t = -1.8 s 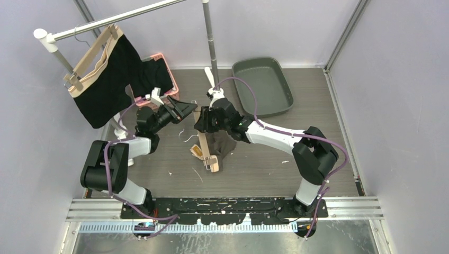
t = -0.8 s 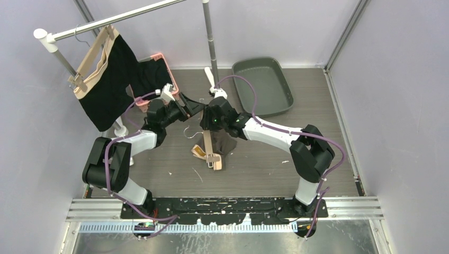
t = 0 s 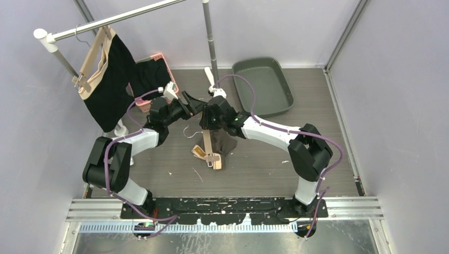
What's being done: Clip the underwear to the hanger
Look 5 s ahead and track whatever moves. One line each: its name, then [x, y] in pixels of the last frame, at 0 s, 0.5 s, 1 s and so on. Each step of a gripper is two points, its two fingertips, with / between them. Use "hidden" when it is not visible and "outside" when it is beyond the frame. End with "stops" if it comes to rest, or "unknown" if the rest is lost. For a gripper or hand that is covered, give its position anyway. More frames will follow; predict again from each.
wooden clip hanger: [207, 137] [207, 137] [207, 137] [207, 137] [206, 137] [200, 140] [193, 149] [192, 153] [191, 155] [194, 143] [203, 135]
grey-brown underwear with beige waistband: [217, 146] [217, 146] [217, 146] [217, 146] [217, 147] [215, 151] [211, 158] [210, 162] [210, 162] [213, 153] [223, 146]
robot's left gripper: [201, 108]/[208, 104] [202, 108]/[208, 105] [203, 108]/[208, 105] [205, 106]/[206, 106] [205, 108]/[206, 108] [201, 108]/[201, 107] [188, 123]/[189, 123] [186, 126]/[186, 126] [186, 127]/[186, 127] [187, 127]/[188, 127] [203, 95]/[204, 95]
robot's right gripper: [201, 124]/[207, 123] [201, 124]/[207, 123] [201, 124]/[207, 123] [201, 123]/[207, 123] [204, 119]/[217, 119] [219, 114]/[231, 113] [209, 131]/[220, 127] [202, 140]/[212, 136] [204, 145]/[214, 140] [210, 142]/[211, 142] [229, 105]/[230, 105]

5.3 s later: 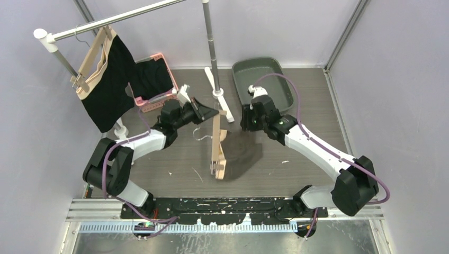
wooden clip hanger: [215, 141] [210, 154] [206, 156] [205, 157] [204, 158] [203, 158] [204, 154] [204, 151] stops
grey-brown underwear with beige waistband: [237, 152] [236, 162] [235, 163] [234, 163] [234, 163] [234, 163] [234, 158] [234, 156] stops
robot's left gripper: [216, 111]/[217, 111] [210, 126]/[211, 126] [201, 126]/[202, 126] [200, 132]/[200, 131] [200, 132]/[200, 131] [200, 132]/[201, 132] [202, 126]/[203, 126] [204, 121]/[204, 120] stops
robot's right gripper: [241, 123]/[250, 122] [230, 125]/[240, 124] [216, 134]/[225, 130] [213, 139]/[220, 135] [211, 139]/[217, 135] [212, 138]/[214, 137] [215, 126]/[216, 126] [219, 119]/[220, 118] [220, 117]/[221, 117] stops

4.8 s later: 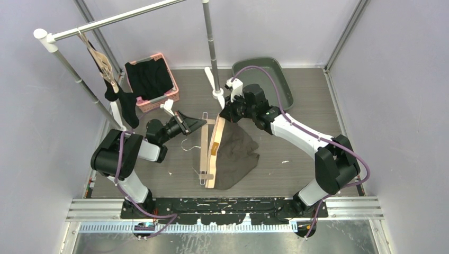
wooden clip hanger: [204, 149] [206, 149] [207, 149] [208, 150] [210, 150] [211, 150] [213, 149] stops
robot's left gripper: [205, 121]/[205, 121] [207, 121]/[208, 121] [210, 121]/[210, 121] [211, 122]/[212, 121] [212, 122]/[212, 121] [214, 122]/[215, 121] stops
robot's right gripper: [221, 114]/[221, 114] [221, 114]/[221, 114] [221, 114]/[221, 114] [221, 114]/[222, 113] [221, 114]/[222, 113] [221, 113]/[222, 113] [221, 114]/[222, 113] [218, 116]/[227, 110] [214, 136]/[231, 128] [210, 141]/[230, 136] [204, 136]/[222, 133]

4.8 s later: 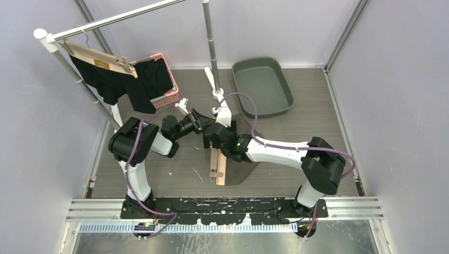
wooden clip hanger: [215, 149] [217, 148] [219, 146] [223, 140] [229, 122] [222, 116] [219, 113] [218, 113] [220, 111] [220, 120] [216, 107]
grey-brown underwear with beige waistband: [239, 150] [241, 149] [242, 148] [245, 143] [246, 129] [236, 123] [231, 120] [229, 121] [227, 119] [229, 127] [223, 114]
robot's left gripper: [217, 122]/[218, 120] [217, 122]/[218, 120] [217, 122]/[218, 121] [205, 105]/[206, 102] [201, 110]/[207, 111] [206, 125]/[213, 126] [212, 125]/[219, 127] [213, 122]/[217, 123] [218, 125]/[219, 125] [219, 134]/[220, 134] [227, 136]/[228, 136]
robot's right gripper: [207, 137]/[225, 134] [207, 138]/[220, 137] [212, 138]/[220, 137] [221, 129]/[228, 129] [224, 107]/[230, 108] [216, 102]/[222, 102] [213, 98]/[219, 100] [213, 100]/[219, 102] [217, 98]/[222, 100] [217, 103]/[230, 108] [242, 92]/[259, 98]

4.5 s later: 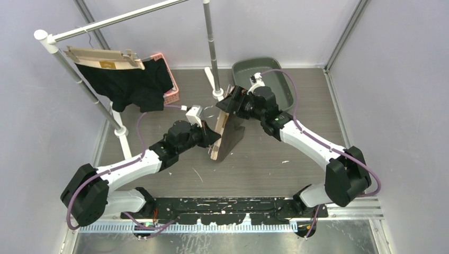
wooden clip hanger: [220, 121] [215, 106] [211, 92] [205, 76] [177, 65] [155, 56] [139, 50] [134, 41] [138, 35] [144, 33] [149, 32]
grey-brown underwear with beige waistband: [229, 128] [222, 113] [215, 99] [208, 84] [182, 73] [163, 66] [146, 58] [144, 52] [148, 46] [154, 44] [160, 44]
robot's left gripper: [219, 134]/[220, 135] [228, 134]/[229, 135] [221, 95]/[223, 95] [203, 87]/[204, 87] [172, 73]/[174, 73] [156, 67]/[158, 67] [141, 60]/[142, 60] [138, 52]/[139, 52] [140, 45]/[141, 45] [147, 44]/[148, 43] [151, 43]/[153, 42]
robot's right gripper: [218, 104]/[232, 109] [243, 92]/[260, 97] [251, 92]/[269, 97] [252, 96]/[270, 100] [251, 101]/[269, 104] [252, 102]/[271, 105] [253, 104]/[271, 107] [253, 105]/[271, 108] stops

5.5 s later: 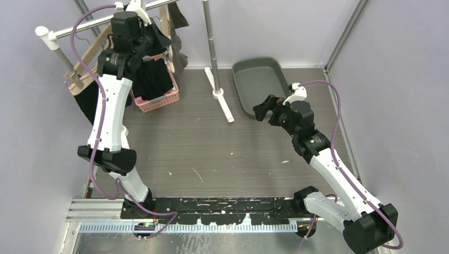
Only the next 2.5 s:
wooden clip hanger: [166, 32] [163, 39] [161, 41] stops
grey-brown underwear with beige waistband: [176, 41] [169, 56] [166, 62] [172, 60] [170, 53] [168, 48]
robot's left gripper: [168, 42]/[170, 41] [162, 43]/[176, 39] [143, 42]/[167, 35] [140, 69]/[164, 64] [163, 83]/[183, 84] [197, 105]/[214, 109]

